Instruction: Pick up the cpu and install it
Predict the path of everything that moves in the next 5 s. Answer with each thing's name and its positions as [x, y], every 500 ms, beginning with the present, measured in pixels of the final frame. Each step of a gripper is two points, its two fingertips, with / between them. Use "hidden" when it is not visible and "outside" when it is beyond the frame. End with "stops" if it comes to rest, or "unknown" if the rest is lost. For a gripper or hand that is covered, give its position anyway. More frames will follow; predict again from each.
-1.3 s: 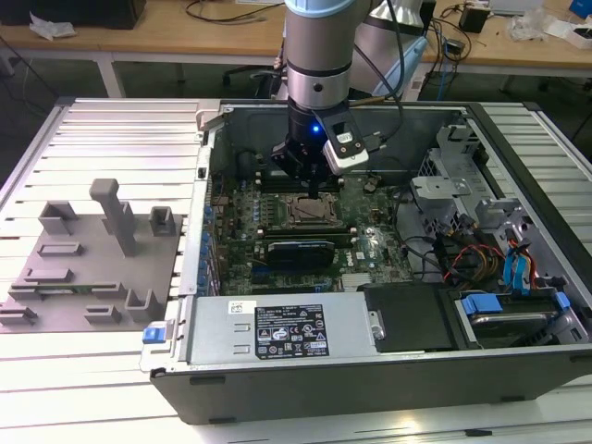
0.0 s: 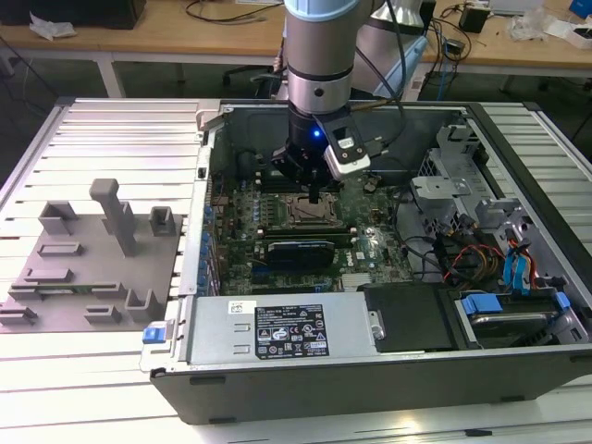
square silver CPU: [313, 191] [314, 198] [314, 203] [313, 205] [311, 207] [309, 208] [306, 210] [303, 211] [300, 213] stops
gripper: [315, 201]/[315, 201] [316, 207]/[315, 207] [317, 214]/[317, 214] [316, 216]/[315, 216] [313, 217]/[312, 217] [313, 217]/[312, 217] [308, 220]/[308, 220] [305, 221]/[305, 221] [303, 224]/[302, 224] stops

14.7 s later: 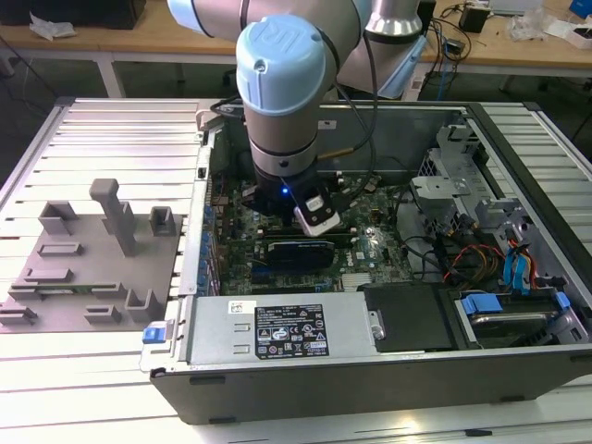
square silver CPU: [290, 217] [290, 217] [290, 216] [290, 216] [296, 214] [301, 212] [307, 210] stops
gripper: [289, 223]/[288, 223] [289, 222]/[288, 222] [288, 223]/[287, 223] [287, 223]/[287, 223] [287, 219]/[287, 219] [288, 214]/[287, 214] [290, 216]/[289, 216] [298, 216]/[298, 216] [303, 212]/[302, 212] [308, 209]/[308, 209] [313, 205]/[313, 205]

